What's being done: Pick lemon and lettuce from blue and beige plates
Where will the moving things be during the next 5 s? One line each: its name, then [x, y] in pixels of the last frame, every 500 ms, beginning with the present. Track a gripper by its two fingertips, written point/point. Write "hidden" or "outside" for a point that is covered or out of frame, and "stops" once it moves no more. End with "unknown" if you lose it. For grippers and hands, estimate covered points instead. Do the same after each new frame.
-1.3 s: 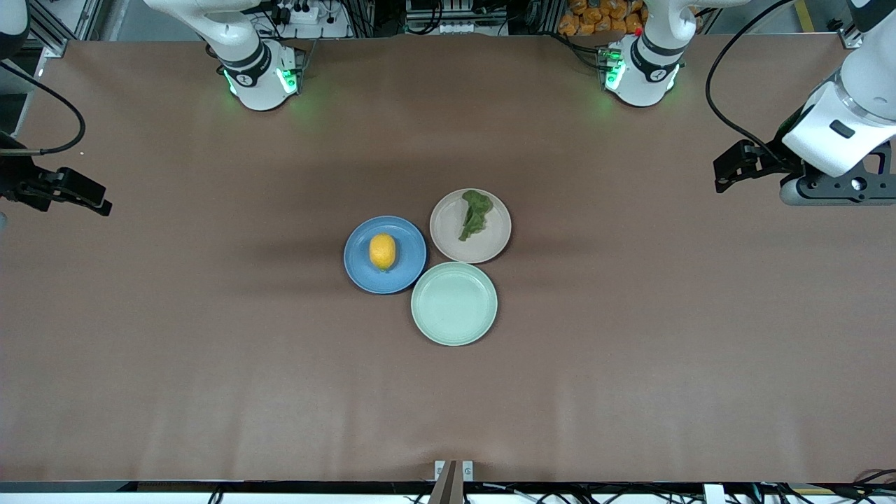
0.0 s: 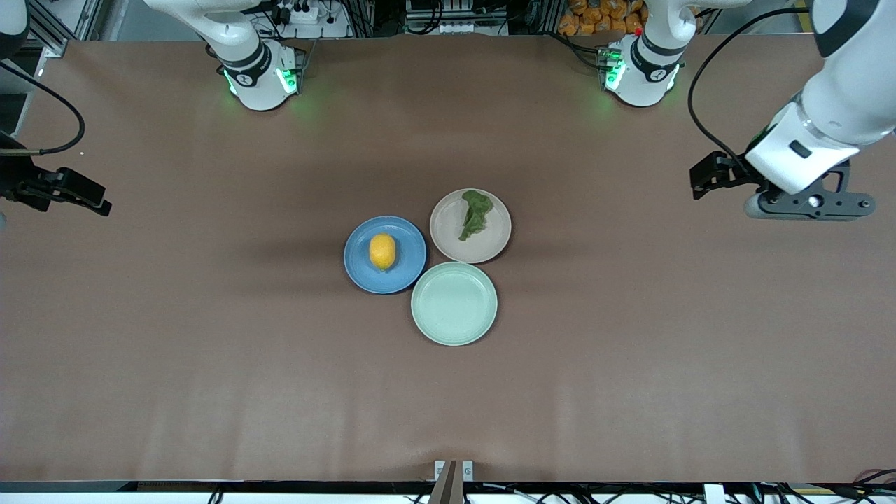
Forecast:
robot's left gripper: [696, 195]/[755, 197] [655, 197]/[711, 199] [632, 190]/[687, 197] [611, 195]/[663, 203] [577, 206]/[625, 214] [553, 205]/[599, 212] [533, 205]/[576, 211] [504, 202]/[545, 208] [494, 207]/[534, 211] [489, 212]/[529, 215] [479, 213]/[518, 216]
robot's right gripper: [52, 207]/[108, 211] [52, 207]/[108, 211] [51, 207]/[107, 211] [51, 207]/[107, 211] [65, 207]/[122, 209] [84, 207]/[142, 207] [129, 205]/[187, 199] [176, 207]/[232, 196] [208, 215]/[261, 203] [242, 232]/[291, 222] [280, 252]/[325, 245]

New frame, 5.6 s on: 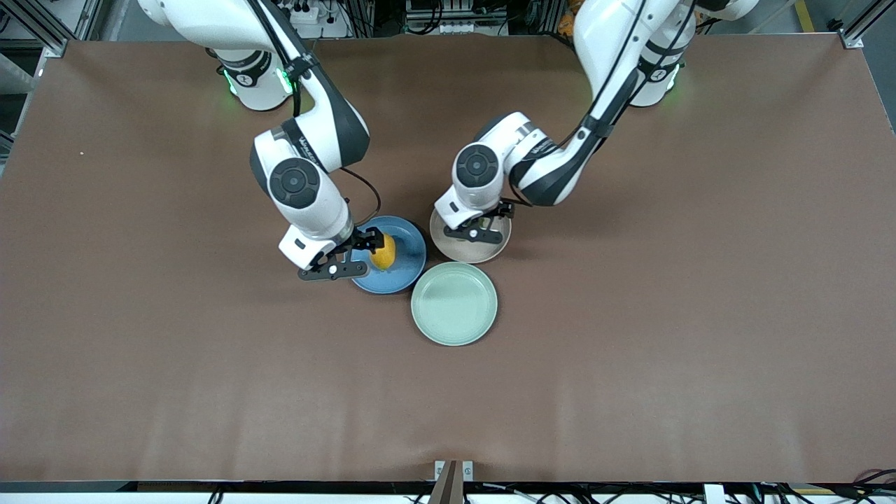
yellow lemon: [382, 252] [382, 252] [382, 252] [382, 252] [382, 252] [382, 252] [382, 252] [381, 253] [379, 254] [361, 263] [332, 272]
green lettuce leaf: [475, 213] [475, 213] [475, 213] [475, 213] [475, 213] [482, 225] [499, 243] [512, 255] hidden [596, 281] [619, 287]
robot's left gripper: [462, 210]/[498, 215] [455, 206]/[490, 211] [455, 204]/[486, 207] [467, 207]/[473, 207] [466, 209]/[467, 209] [474, 216]/[475, 216] [493, 234]/[494, 234] [524, 252]/[525, 252] [557, 268]/[558, 268] [586, 280]/[587, 280] [610, 288]/[611, 288]
robot's right gripper: [331, 254]/[371, 250] [343, 250]/[381, 248] [352, 248]/[389, 247] [363, 250]/[399, 250] [367, 254]/[402, 254] [368, 254]/[402, 254] [375, 255]/[398, 255] [375, 254]/[396, 255] [370, 252]/[391, 253] [353, 258]/[376, 260] [327, 266]/[351, 267]

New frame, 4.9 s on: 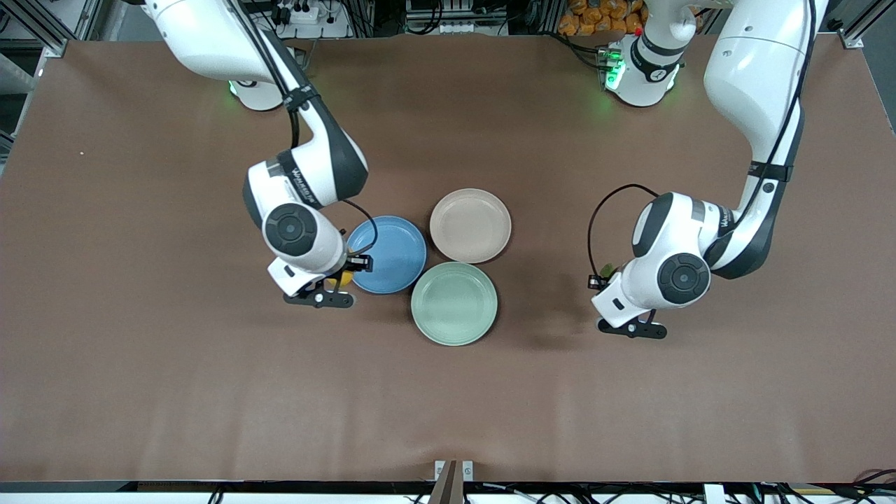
yellow lemon: [337, 272] [305, 272] [265, 269] [225, 267] [202, 264] [200, 262] [209, 262] [214, 266] stops
green lettuce leaf: [616, 287] [635, 288] [635, 294] [634, 299] stops
robot's left gripper: [607, 288]/[608, 288] [630, 287]/[631, 287] [638, 279]/[648, 279] [648, 275]/[688, 275] [662, 254]/[706, 252] [669, 229]/[713, 226] [676, 228]/[724, 226] [691, 224]/[743, 222] [707, 204]/[763, 202] [725, 181]/[785, 178] [732, 176]/[793, 173]
robot's right gripper: [330, 265]/[355, 267] [298, 271]/[323, 271] [253, 273]/[279, 270] [219, 268]/[244, 263] [194, 267]/[219, 260] [194, 265]/[217, 258] [208, 263]/[230, 257] [211, 269]/[233, 264] [211, 274]/[232, 272] [214, 273]/[235, 273] [211, 273]/[239, 272]

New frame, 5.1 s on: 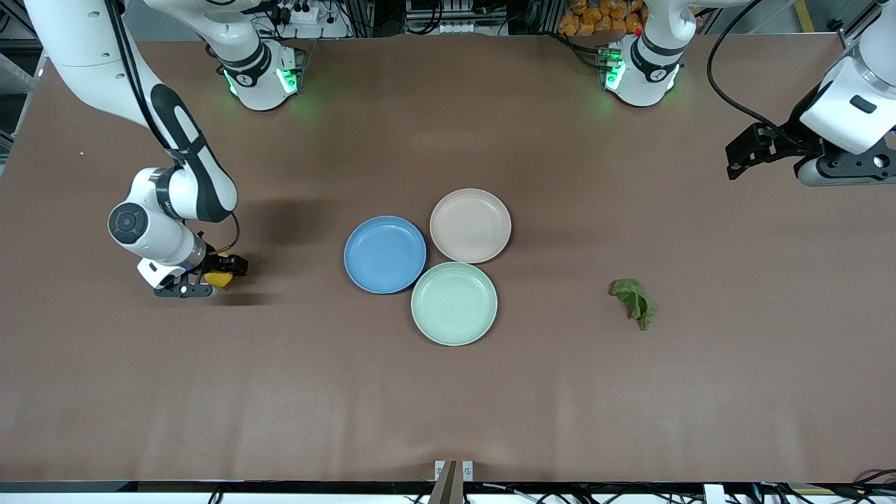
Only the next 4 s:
robot's right gripper: [208, 272]/[241, 272] [206, 272]/[241, 274] [190, 278]/[227, 281] [170, 282]/[210, 284] [143, 269]/[185, 271] [118, 248]/[164, 250] [75, 232]/[128, 234] [48, 221]/[104, 223] [36, 202]/[95, 205]

